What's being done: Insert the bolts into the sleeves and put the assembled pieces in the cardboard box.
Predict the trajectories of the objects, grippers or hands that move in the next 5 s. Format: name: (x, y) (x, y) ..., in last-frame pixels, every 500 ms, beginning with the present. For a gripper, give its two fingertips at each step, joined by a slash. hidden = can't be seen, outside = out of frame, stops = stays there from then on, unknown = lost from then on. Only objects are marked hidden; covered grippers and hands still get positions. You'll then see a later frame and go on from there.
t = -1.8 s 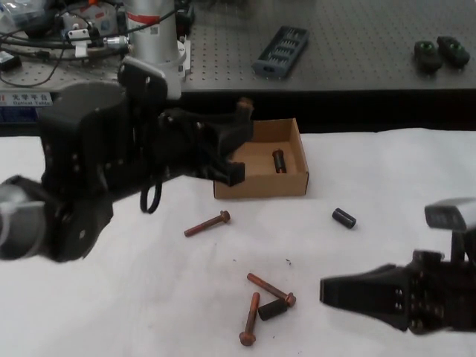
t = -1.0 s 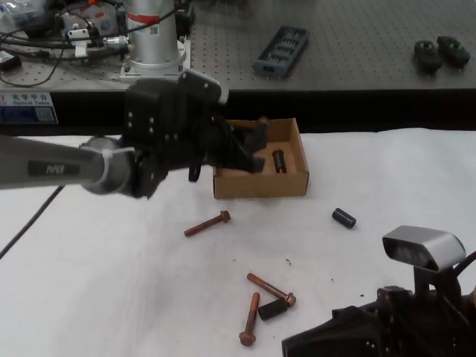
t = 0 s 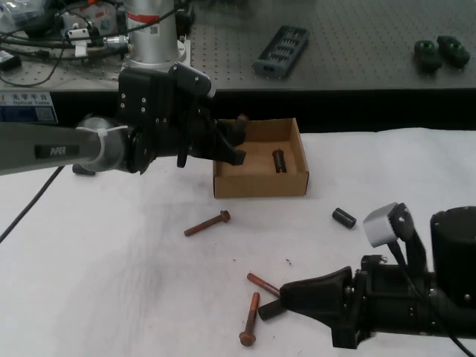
rusty bolt: (235, 138) hidden hidden (250, 175) stops
black sleeve: (238, 132) hidden hidden (249, 175) stops
robot's left gripper: (234, 136)/(242, 140) (239, 146)/(247, 151) (241, 144)/(257, 153) (207, 173)/(218, 190) (203, 184)/(212, 202) (201, 197)/(210, 215) (224, 208)/(229, 224) (214, 211)/(219, 227) (209, 216)/(215, 232) (202, 218)/(206, 228) (200, 223)/(203, 228)
robot's right gripper: (287, 298)/(288, 297) (295, 294)/(297, 293) (298, 304)/(299, 303) (301, 297)/(302, 295) (316, 311)/(317, 310) (316, 313)/(318, 311) stops

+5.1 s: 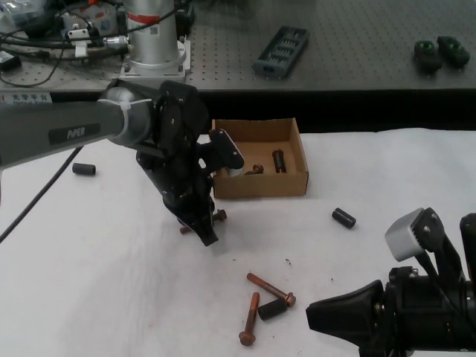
rusty bolt: (204, 222) (236, 193) (224, 169) (225, 182) (247, 178) (269, 164) (270, 164) (270, 164) (270, 165) (272, 167) (273, 162)
robot's left gripper: (202, 224)/(205, 228) (233, 198)/(237, 201) (224, 162)/(228, 164) (214, 180)/(218, 181) (259, 187)/(264, 189) (268, 169)/(272, 170) (268, 169)/(272, 169) (268, 169)/(272, 169) (268, 169)/(272, 169) (270, 171)/(274, 172) (271, 166)/(276, 167)
robot's right gripper: (315, 316)/(316, 315) (336, 272)/(338, 271) (373, 202)/(375, 202) (351, 207)/(353, 206) (367, 190)/(377, 186) (353, 204)/(363, 199) (346, 205)/(359, 198) (337, 213)/(350, 205) (341, 226)/(353, 218) (349, 224)/(357, 218) (375, 255)/(381, 250)

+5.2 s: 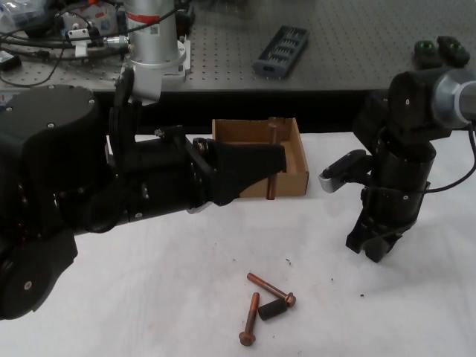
rusty bolt: (274, 158) (274, 158) (274, 158) (274, 158) (274, 158) (274, 158) (272, 157) (264, 142) (251, 120) (257, 129) (278, 159)
black sleeve: hidden hidden hidden hidden (364, 251) (364, 251) (363, 252) (349, 244) (327, 231) (307, 247) (289, 284)
robot's left gripper: (272, 162)/(276, 162) (272, 162)/(276, 162) (272, 162)/(276, 162) (272, 162)/(276, 162) (272, 162)/(276, 162) (272, 162)/(276, 162) (272, 162)/(276, 162) (263, 156)/(268, 157) (243, 148)/(248, 149) (247, 109)/(251, 109) (273, 157)/(276, 157)
robot's right gripper: (376, 257)/(382, 252) (375, 262)/(386, 253) (372, 257)/(380, 250) (360, 254)/(371, 245) (352, 252)/(360, 245) (357, 259)/(367, 249) (360, 258)/(366, 253) (341, 260)/(347, 256) (324, 238)/(328, 234) (311, 235)/(314, 231) (280, 289)/(282, 282)

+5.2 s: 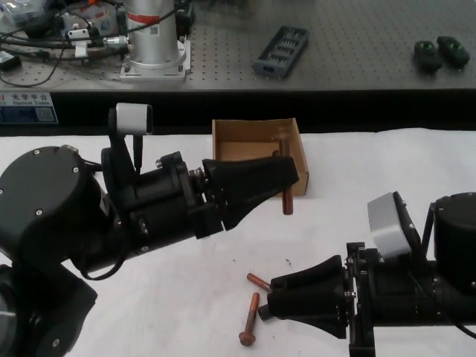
rusty bolt: (286, 171) (274, 200) (270, 219) (276, 225) (279, 223) (279, 221) (283, 222) (286, 224) (282, 226) (267, 234) (264, 230)
black sleeve: (281, 299) (281, 298) (279, 300) (277, 293) (277, 284) (280, 279) (283, 276) (283, 276) (284, 276) (286, 283) (287, 288)
robot's left gripper: (284, 169)/(287, 170) (273, 207)/(276, 208) (270, 222)/(273, 224) (275, 231)/(279, 234) (279, 225)/(283, 228) (278, 222)/(281, 225) (283, 225)/(287, 227) (288, 229)/(291, 232) (285, 234)/(288, 236) (268, 241)/(272, 243) (265, 233)/(268, 235)
robot's right gripper: (275, 299)/(277, 291) (276, 295)/(279, 286) (274, 304)/(275, 296) (271, 288)/(272, 280) (271, 287)/(272, 279) (279, 277)/(280, 269) (280, 276)/(281, 268) (280, 276)/(281, 268) (281, 279)/(282, 272) (281, 281)/(282, 274) (281, 288)/(282, 280)

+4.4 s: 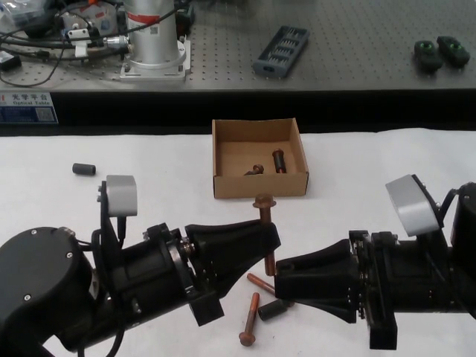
rusty bolt: (267, 234) (265, 231) (266, 233) (270, 241) (274, 247) (274, 248) (276, 254) (278, 261) (274, 267) (283, 253) (287, 222)
black sleeve: (286, 282) (287, 287) (284, 296) (279, 307) (278, 310) (277, 299) (277, 301) (278, 307) (278, 303) (284, 266) (285, 213)
robot's left gripper: (270, 242)/(273, 244) (266, 238)/(269, 240) (264, 232)/(268, 234) (269, 240)/(272, 242) (274, 247)/(277, 250) (276, 250)/(279, 253) (278, 259)/(281, 262) (282, 270)/(285, 273) (282, 269)/(285, 273) (275, 257)/(287, 273) (237, 242)/(254, 248)
robot's right gripper: (281, 281)/(282, 274) (281, 282)/(281, 274) (282, 292)/(282, 284) (272, 311)/(272, 302) (272, 311)/(272, 302) (271, 295)/(270, 287) (272, 296)/(270, 288) (273, 305)/(272, 297) (273, 304)/(271, 296) (272, 296)/(271, 287) (283, 192)/(285, 187)

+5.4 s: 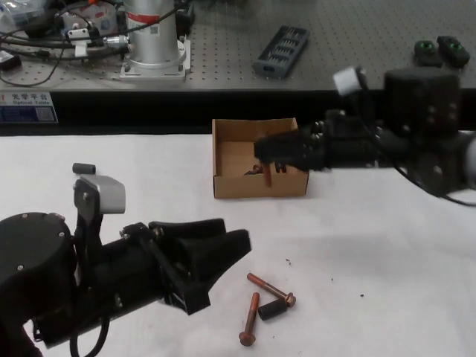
rusty bolt: (250, 175) (250, 175) (250, 175) (244, 174) (239, 173) stops
black sleeve: (249, 175) (249, 175) (249, 175) (243, 174) (239, 173) stops
rusty bolt: (265, 160) (252, 122) (271, 129) (266, 151) (262, 169) stops
black sleeve: (263, 151) (251, 114) (269, 123) (264, 147) (260, 167) stops
robot's left gripper: (222, 237)/(240, 246) (209, 235)/(217, 240) (205, 233)/(213, 237) (202, 223)/(210, 227) (190, 239)/(199, 243) (126, 204)/(145, 214) (75, 163)/(94, 172) (87, 149)/(102, 159) (53, 127)/(68, 139) (59, 136)/(72, 147) (79, 134)/(91, 146)
robot's right gripper: (260, 157)/(262, 156) (250, 107)/(253, 107) (267, 120)/(271, 120) (269, 141)/(281, 143) (281, 142)/(291, 142) (279, 169)/(288, 168) (279, 174)/(281, 173) (307, 227)/(308, 227) (290, 296)/(291, 296) (245, 302)/(246, 301) (249, 309)/(249, 309)

